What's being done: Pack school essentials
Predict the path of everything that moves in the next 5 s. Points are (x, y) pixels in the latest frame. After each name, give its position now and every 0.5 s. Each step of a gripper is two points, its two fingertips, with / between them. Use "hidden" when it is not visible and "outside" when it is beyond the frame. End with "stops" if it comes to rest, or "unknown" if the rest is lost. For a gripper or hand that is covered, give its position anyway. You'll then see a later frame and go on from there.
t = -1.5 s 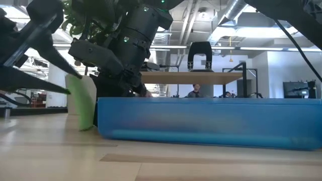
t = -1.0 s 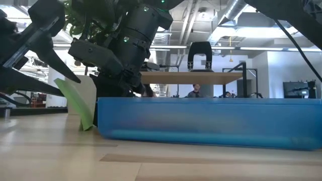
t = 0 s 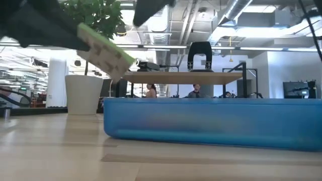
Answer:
green sticky note pad: (106, 52) (135, 67) (165, 82) (186, 96) (176, 106) (165, 116) (157, 125) stops
translucent blue pencil case: (214, 123) (214, 123) (214, 123) (214, 123) (214, 123) (214, 123) (212, 123) (203, 121) stops
robot's left gripper: (92, 46)/(92, 46) (150, 32)/(150, 32) (175, 60)/(174, 63) (167, 58)/(155, 83) (130, 46)/(117, 61) (98, 28)/(96, 27) outside outside outside outside (299, 21)/(299, 21)
robot's right gripper: (134, 25)/(135, 26) (172, 2)/(172, 3) (188, 21)/(188, 21) (186, 22)/(186, 23) (189, 24)/(189, 24) (269, 74)/(269, 74) (273, 112)/(273, 112) (243, 107)/(243, 107) (319, 78)/(319, 78) outside outside

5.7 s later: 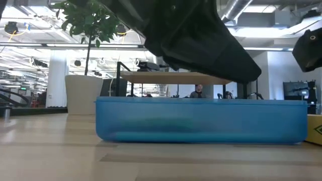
green sticky note pad: (155, 124) (133, 123) (128, 123) stops
translucent blue pencil case: (201, 121) (175, 119) (169, 119) stops
green and yellow crayon box: (316, 129) (290, 141) (288, 144) (289, 144) (280, 145) (269, 146) (268, 146) (269, 144) (273, 129) (279, 106) (248, 71)
robot's left gripper: (249, 79)/(254, 77) (227, 98)/(230, 100) (212, 77)/(212, 74) (212, 99)/(219, 96) (203, 130)/(212, 136) (198, 129)/(208, 134) (183, 136)/(190, 144) (197, 124)/(210, 127) (202, 119)/(217, 120) (209, 99)/(225, 96) (191, 86)/(201, 83)
robot's right gripper: outside outside outside outside outside outside outside outside outside outside (267, 54)/(267, 55)

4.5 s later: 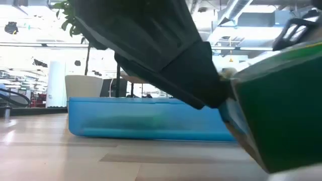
green and yellow crayon box: (279, 106) (248, 71) (209, 55) (179, 73) (175, 100) (176, 106) stops
robot's left gripper: (209, 99)/(225, 96) (191, 86)/(201, 83) (164, 52)/(168, 50) (141, 72)/(144, 77) (134, 81)/(135, 88) (109, 48)/(110, 50) (92, 32)/(88, 23) (104, 50)/(101, 43) (101, 60)/(98, 53) (99, 61)/(96, 54) (100, 59)/(97, 51)
robot's right gripper: outside (267, 54)/(267, 55) (224, 55)/(224, 56) (205, 59)/(205, 60) (204, 66)/(204, 67) (204, 69)/(204, 70) (189, 60)/(189, 61) (209, 92)/(209, 92) (213, 98)/(213, 98) stops

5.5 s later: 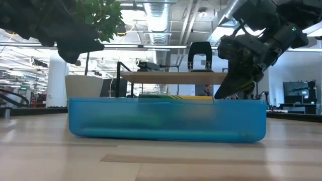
robot's left gripper: (104, 46)/(99, 36) (103, 48)/(100, 38) (105, 78)/(105, 73) (106, 101)/(106, 99) (105, 110)/(106, 108) (105, 110)/(106, 108) (105, 110)/(105, 109) (111, 107)/(111, 105) (111, 107)/(111, 106) (111, 109)/(111, 108) (107, 112)/(108, 112)
robot's right gripper: (215, 97)/(215, 98) (219, 101)/(220, 101) (225, 108)/(225, 108) (230, 113)/(230, 113) (228, 112)/(228, 112) (224, 110)/(225, 110) (228, 113)/(228, 113) (234, 116)/(234, 116) (235, 118)/(235, 117) (237, 117)/(237, 117) (238, 117)/(238, 117)

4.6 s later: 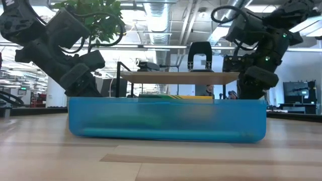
green sticky note pad: (128, 123) (128, 123) (128, 123) (128, 123) (128, 123) (128, 123) (128, 123) (128, 123) (135, 122) (141, 122) (156, 124)
translucent blue pencil case: (168, 119) (168, 119) (168, 119) (168, 119) (168, 119) (169, 119) (169, 119) (169, 119) (174, 118) (177, 118) (186, 117)
green and yellow crayon box: (176, 106) (176, 106) (176, 106) (176, 106) (176, 106) (177, 106) (177, 106) (177, 106) (181, 106) (185, 105) (195, 105)
robot's left gripper: (109, 110)/(110, 109) (107, 112)/(108, 112) (114, 114)/(115, 114) (120, 121)/(121, 122) (121, 119)/(123, 120) (122, 119)/(123, 120) (122, 119)/(122, 120) (122, 119)/(122, 121) (122, 119)/(122, 120) (123, 117)/(123, 120) (129, 110)/(129, 114)
robot's right gripper: (235, 115)/(235, 115) (240, 122)/(240, 121) (236, 123)/(236, 123) (227, 122)/(227, 122) (212, 114)/(212, 114) (202, 105)/(202, 105) (223, 112)/(223, 112) (221, 116)/(221, 116) (215, 119)/(215, 119) (206, 106)/(206, 106) (206, 106)/(206, 106)

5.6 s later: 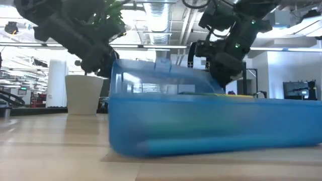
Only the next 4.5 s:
green sticky note pad: (190, 129) (217, 134) (229, 136) (226, 133) (164, 115) (164, 130) (164, 131) (164, 131) (166, 131) (169, 131)
translucent blue pencil case: (206, 113) (214, 121) (215, 122) (214, 129) (150, 118) (146, 126) (145, 126) (145, 126) (152, 124) (158, 123)
green and yellow crayon box: (215, 107) (224, 107) (229, 109) (232, 103) (197, 99) (181, 110) stops
robot's left gripper: (133, 81)/(133, 83) (135, 77)/(134, 78) (139, 71)/(138, 72) (140, 70)/(139, 70) (141, 69)/(139, 69) (126, 59)/(125, 59) (92, 39)/(81, 32) (4, 52)/outside (13, 137)/outside (57, 123)/(52, 126)
robot's right gripper: (205, 101)/(205, 101) (202, 76)/(202, 76) (216, 60)/(216, 61) (308, 102)/(305, 102) (242, 136)/(241, 136) (212, 75)/(212, 76) (270, 64)/(269, 65) (228, 95)/(228, 95) (202, 93)/(202, 93) (209, 100)/(209, 100)

